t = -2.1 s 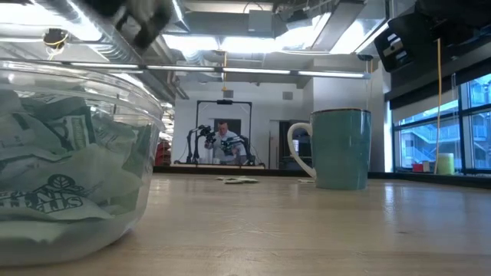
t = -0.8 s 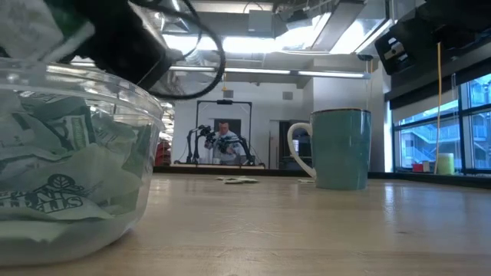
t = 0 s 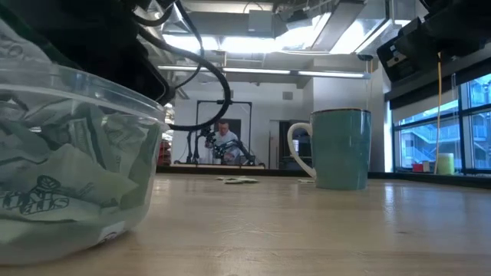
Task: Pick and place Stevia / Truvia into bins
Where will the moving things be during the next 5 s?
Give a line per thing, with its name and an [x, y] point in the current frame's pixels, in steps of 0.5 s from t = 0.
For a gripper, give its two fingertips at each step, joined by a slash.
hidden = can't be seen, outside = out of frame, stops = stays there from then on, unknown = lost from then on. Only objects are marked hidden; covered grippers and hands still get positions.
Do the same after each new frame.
green and white Truvia packet: [27, 63] [23, 92] [25, 102] [30, 100] stops
light green Stevia packet: [308, 181] [308, 181] [308, 181] [308, 181] [308, 181] [308, 181] [308, 181] [308, 181] [308, 181] [308, 180] [299, 171]
robot's left gripper: outside [5, 31]/[34, 6] outside [190, 39]/[183, 29] [174, 53]/[169, 50] [173, 57]/[168, 54] [174, 72]/[171, 70] [172, 77]/[169, 75] [171, 81]/[168, 78] stops
robot's right gripper: [428, 26]/[400, 44] [428, 25]/[400, 44] [427, 22]/[400, 42] outside outside/[324, 10] [293, 39]/[295, 46] [275, 109]/[281, 112] [288, 154]/[295, 155] [293, 177]/[300, 176] [297, 184]/[302, 183] [295, 181]/[295, 181]

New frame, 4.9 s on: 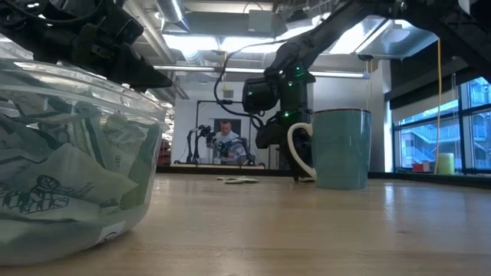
clear plastic container: [77, 161] [77, 161] [77, 161] [77, 161] [77, 161] [77, 161] [77, 161] [77, 157] [78, 150] [79, 144] [78, 150]
green and white Truvia packet: [32, 100] [32, 100] [32, 100] [32, 100] [32, 100] [32, 100] [32, 100] [31, 95] [30, 88] [28, 81] [32, 87]
light green Stevia packet: [308, 179] [261, 138] [161, 27] [150, 15] [147, 14] [140, 21] hidden hidden hidden [104, 113] [105, 113]
robot's left gripper: [171, 81]/[168, 79] [171, 81]/[168, 79] [160, 57]/[151, 54] [149, 20]/[135, 15] [143, 12]/[143, 12] [137, 21]/[137, 21] outside outside [43, 91]/[42, 91] [55, 135]/[54, 135] [70, 99]/[38, 82]
robot's right gripper: [298, 183]/[298, 183] [250, 145]/[250, 145] [154, 6]/[154, 6] outside outside outside outside outside outside outside outside

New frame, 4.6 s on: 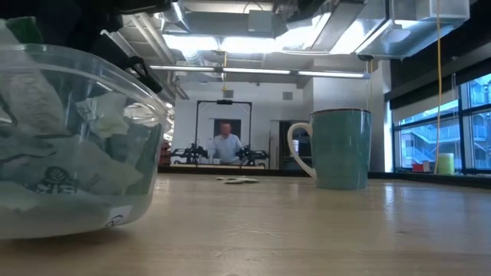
clear plastic container: [79, 143] [78, 152] [77, 159] stops
green and white Truvia packet: [28, 80] [34, 89] [38, 96] stops
light green Stevia packet: [234, 182] [234, 182] [234, 182] [234, 182] [234, 182] [234, 182] [234, 182] [231, 180] [216, 154] [161, 34] [127, 8]
robot's left gripper: [61, 135]/[56, 133] [77, 82]/[44, 63] [153, 89]/[141, 86] [216, 103]/[212, 104] [246, 125]/[245, 127] [240, 152]/[238, 154] [235, 182]/[234, 185] [230, 188]/[229, 188] [230, 155]/[230, 154] [157, 6]/[156, 6] outside
robot's right gripper: outside outside outside outside [361, 10]/[358, 14] [367, 24]/[364, 27] [367, 24]/[364, 28] [367, 25]/[364, 28] [367, 25]/[364, 28] [367, 26]/[364, 29] [366, 30]/[363, 33]

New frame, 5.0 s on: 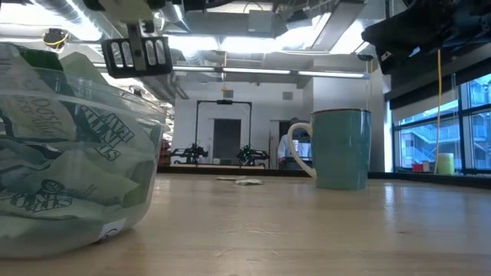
light green Stevia packet: [106, 113] [106, 126] [106, 136] stops
light green Stevia packet: [249, 182] [249, 182] [249, 182] [249, 182] [250, 182] [251, 182] [252, 182] [252, 181] [246, 153] [194, 72] [118, 31]
robot's left gripper: outside outside [7, 98]/[6, 97] [27, 84]/outside [187, 35]/[181, 13] [252, 114]/[252, 109] [245, 170]/[247, 171] [247, 180]/[247, 181] [244, 157]/[244, 157] [195, 44]/[194, 43] outside
robot's right gripper: [366, 30]/[363, 33] [363, 45]/[360, 48] [362, 41]/[359, 45] [362, 41]/[359, 45] [362, 42]/[359, 45] [364, 49]/[361, 52] stops

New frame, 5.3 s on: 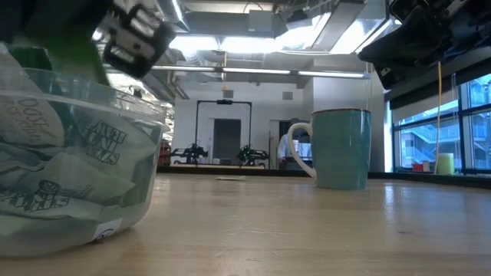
green and white Truvia packet: [32, 100] [49, 124] stops
light green Stevia packet: [104, 134] [112, 143] stops
light green Stevia packet: [75, 64] [77, 107] hidden hidden hidden hidden hidden hidden hidden hidden hidden
light green Stevia packet: [230, 179] [230, 179] [230, 179] [230, 179] [230, 179] [232, 178] [234, 176] [232, 166] [217, 115] [152, 53] [89, 40]
robot's left gripper: [21, 48]/[16, 46] [54, 111]/[27, 105] [149, 49]/[132, 40] [229, 97]/[226, 96] [235, 150]/[235, 151] [231, 177]/[232, 178] [231, 175]/[232, 175] [232, 173]/[232, 173] [226, 106]/[226, 105] [148, 64]/[146, 63] [90, 57]/[88, 56]

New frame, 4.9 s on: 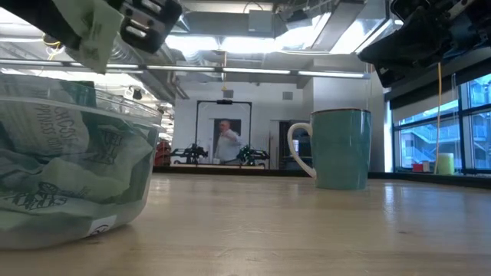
green and white Truvia packet: [49, 124] [49, 124] [49, 124] [46, 131] [37, 149] stops
light green Stevia packet: [112, 143] [112, 143] [112, 143] [111, 147] [107, 159] stops
light green Stevia packet: [92, 32] [79, 71] hidden hidden hidden hidden hidden hidden hidden hidden hidden
robot's left gripper: [90, 46]/[88, 46] [78, 89]/[75, 88] [62, 56]/[24, 39] [100, 60]/[80, 51] [67, 134]/[52, 131] [142, 10]/[135, 6] [172, 53]/[171, 52] [159, 70]/[158, 69] [148, 75]/[147, 74] [140, 87]/[140, 86] [138, 85]/[138, 84]
robot's right gripper: [363, 52]/[361, 55] [363, 52]/[361, 55] [363, 52]/[361, 55] [363, 52]/[361, 55] [364, 52]/[361, 55] [362, 43]/[360, 47] [373, 48]/[372, 50] [393, 51]/[392, 54] [383, 74]/[382, 76] [379, 73]/[379, 75] [379, 74]/[378, 76]

